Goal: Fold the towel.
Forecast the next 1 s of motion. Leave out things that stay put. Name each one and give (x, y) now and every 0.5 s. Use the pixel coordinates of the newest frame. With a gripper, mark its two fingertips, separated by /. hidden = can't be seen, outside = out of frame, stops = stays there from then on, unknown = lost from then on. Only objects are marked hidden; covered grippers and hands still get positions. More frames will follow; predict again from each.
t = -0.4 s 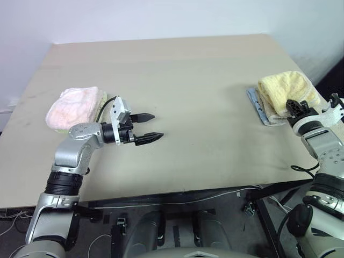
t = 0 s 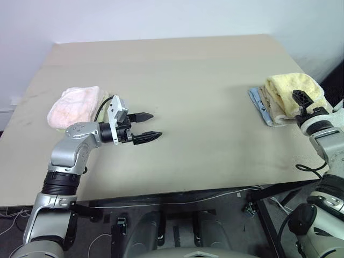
left gripper: (154, 116)/(162, 133) (152, 108)/(161, 125) (127, 117)/(138, 132)
right gripper: (294, 91)/(295, 112) (293, 112)/(296, 120) (227, 112)/(213, 127)

